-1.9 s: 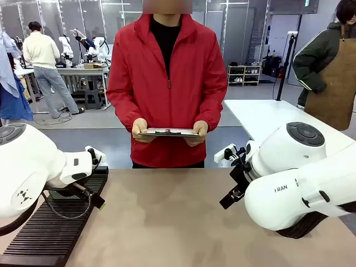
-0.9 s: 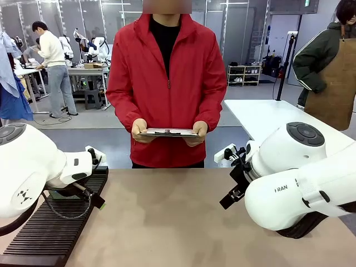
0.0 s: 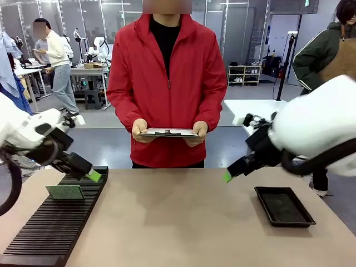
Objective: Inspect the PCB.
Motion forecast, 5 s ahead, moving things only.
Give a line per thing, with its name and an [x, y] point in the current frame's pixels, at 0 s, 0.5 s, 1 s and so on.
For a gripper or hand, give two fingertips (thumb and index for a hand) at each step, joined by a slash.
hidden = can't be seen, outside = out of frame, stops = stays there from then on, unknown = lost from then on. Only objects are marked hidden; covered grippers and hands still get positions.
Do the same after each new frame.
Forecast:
robot's left gripper: [98, 178]/[84, 177] [65, 160]/[63, 172] outside/[12, 184] outside outside outside outside outside [23, 177]/[23, 159] [31, 185]/[32, 165] [32, 185]/[33, 165]
robot's right gripper: [243, 174]/[225, 178] [267, 169]/[261, 153] [319, 184]/[324, 161] [355, 201]/outside outside stops

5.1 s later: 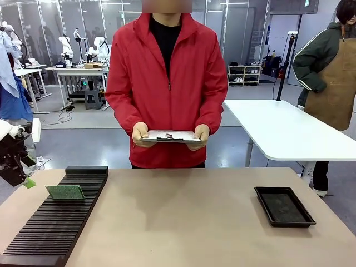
green circuit board: [66, 192] [66, 192] [66, 192] [66, 192] [66, 192] [66, 192] [66, 192] [66, 192] [66, 187] [68, 183] [70, 180]
robot's left gripper: [32, 185]/[33, 165] [32, 190]/[42, 167] [36, 199]/[48, 177] [43, 198]/[53, 178] [47, 199]/[56, 179] [51, 198]/[55, 188] [54, 194]/[54, 193] [53, 194]/[54, 194] [52, 192]/[53, 192] [45, 180]/[45, 179] [57, 191]/[58, 191]

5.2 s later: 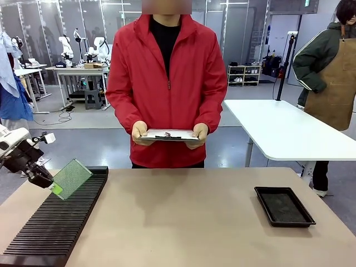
green circuit board: [71, 179] [79, 172] [87, 165] [95, 158] [104, 154] [109, 153] stops
clipboard with paper and pen: [169, 135] [169, 134] [169, 134] [170, 134] [170, 134] [171, 132] [173, 131] [176, 131] [183, 131] [190, 131] [190, 127]
hand on the left: [145, 135]/[155, 140] [145, 134]/[155, 140] [145, 134]/[155, 139] [145, 133]/[155, 139] [146, 133]/[156, 139] [148, 131]/[158, 136] [151, 129]/[162, 133] [153, 129]/[164, 133] [141, 130]/[155, 135] [125, 130]/[142, 136] [111, 140]/[125, 146]
hand on the right: [195, 135]/[185, 141] [195, 134]/[185, 141] [195, 134]/[185, 141] [195, 134]/[185, 140] [194, 133]/[185, 140] [192, 131]/[184, 137] [191, 129]/[182, 134] [193, 129]/[185, 134] [200, 128]/[194, 136] [207, 127]/[204, 137] [206, 122]/[202, 132]
robot's left gripper: [60, 191]/[60, 191] [61, 192]/[61, 191] [73, 186]/[73, 186] [92, 168]/[92, 169] [103, 163]/[103, 163] [110, 159]/[110, 160] stops

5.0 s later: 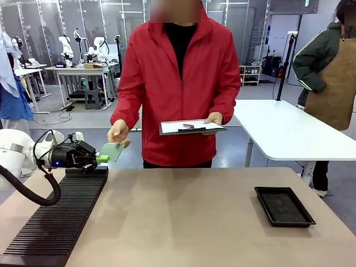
green circuit board: [110, 152] [110, 152] [110, 152] [110, 152] [110, 152] [113, 148] [118, 140] [127, 126] [170, 91] [178, 83] [179, 83]
clipboard with paper and pen: [190, 127] [188, 126] [186, 123] [185, 122] [181, 121] [180, 122] [180, 124] [182, 127] [181, 126] [183, 124] [184, 123]
hand on the left: [111, 140]/[125, 146] [113, 142]/[121, 152] [114, 145]/[121, 154] [114, 145]/[121, 154] [114, 145]/[121, 154] [116, 140]/[122, 150] [121, 132]/[126, 143] [128, 119]/[133, 130] [160, 82]/[160, 90] [165, 79]/[167, 85] [167, 82]/[168, 88]
hand on the right: [206, 122]/[202, 132] [204, 120]/[200, 130] [202, 117]/[197, 129] [201, 116]/[196, 128] [197, 117]/[191, 127] [197, 118]/[192, 128] [198, 120]/[194, 130] [200, 121]/[197, 132] stops
robot's left gripper: [109, 160]/[109, 160] [109, 160]/[109, 160] [109, 160]/[109, 160] [109, 160]/[109, 160] [109, 158]/[110, 162] [107, 152]/[109, 167] [105, 150]/[108, 168] [103, 147]/[106, 167] [103, 148]/[106, 167] [103, 148]/[106, 167] [87, 147]/[92, 169]

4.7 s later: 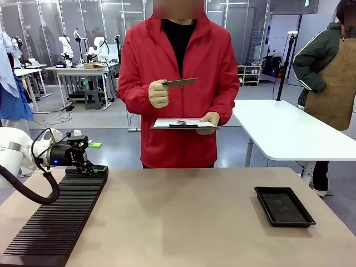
green circuit board: [179, 82] [180, 84] [181, 89] [181, 91] [180, 89] [180, 90] [180, 90] [202, 97] [200, 87] [208, 96] [202, 121]
clipboard with paper and pen: [184, 123] [184, 123] [184, 125] [183, 125] [182, 123] [182, 123] [182, 122] [189, 124] [198, 125] [201, 126] [190, 129]
hand on the left: [166, 81]/[168, 87] [167, 82]/[169, 88] [168, 86]/[172, 90] [167, 88]/[174, 92] [163, 88]/[174, 94] [162, 86]/[174, 94] [161, 83]/[175, 94] [193, 85]/[198, 92] [187, 85]/[196, 93] [205, 95]/[209, 100] [201, 114]/[197, 125]
hand on the right: [201, 120]/[196, 130] [202, 120]/[197, 130] [202, 121]/[197, 131] [201, 121]/[197, 131] [200, 120]/[196, 130] [200, 119]/[196, 129] [200, 118]/[195, 129] [206, 120]/[201, 131] [214, 121]/[209, 131] [216, 122]/[210, 130] [207, 123]/[201, 133]
robot's left gripper: [102, 148]/[106, 167] [63, 152]/[71, 176] [18, 172]/[30, 197] outside outside stops

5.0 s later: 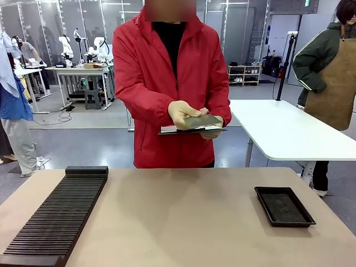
green circuit board: [202, 121] [207, 124] [211, 125] [213, 123] [213, 123] [213, 126] [214, 127] [213, 127] [211, 127] stops
clipboard with paper and pen: [190, 129] [194, 129] [198, 129] stops
hand on the left: [201, 114]/[197, 125] [206, 116]/[202, 127] [210, 117]/[206, 128] [211, 116]/[210, 128] [211, 117]/[210, 128] [212, 119]/[208, 130] [211, 120]/[208, 131] [210, 120]/[207, 131] [208, 121]/[206, 132] stops
hand on the right: [207, 123]/[201, 133] [211, 123]/[204, 133] [214, 122]/[207, 133] stops
robot's right gripper: outside outside [354, 191]/outside [311, 165]/[327, 130] [282, 152]/[293, 114] [251, 149]/[257, 112] [229, 152]/[230, 116] [219, 147]/[220, 115] [213, 138]/[213, 122] [212, 131]/[212, 130] [213, 131]/[213, 130]

